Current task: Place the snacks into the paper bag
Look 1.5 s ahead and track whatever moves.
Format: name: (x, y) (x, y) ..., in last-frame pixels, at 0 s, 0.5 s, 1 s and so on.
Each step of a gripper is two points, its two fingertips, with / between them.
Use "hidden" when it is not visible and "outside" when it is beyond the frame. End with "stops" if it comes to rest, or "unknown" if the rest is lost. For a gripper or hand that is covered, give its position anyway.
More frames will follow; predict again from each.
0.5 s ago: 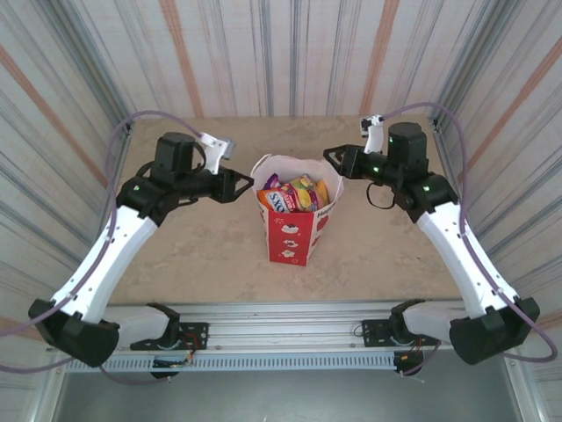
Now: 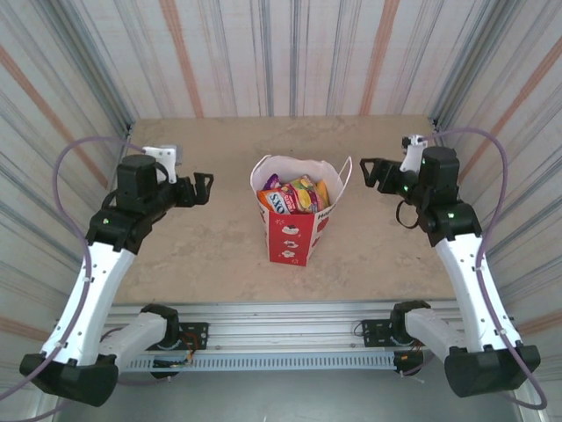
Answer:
robot's left gripper: (179, 179)/(211, 178) (162, 215)/(194, 213) (169, 207)/(198, 207) (166, 200)/(196, 198)
robot's right gripper: (362, 163)/(388, 167) (369, 203)/(397, 209) (373, 199)/(400, 202) (373, 194)/(401, 197)

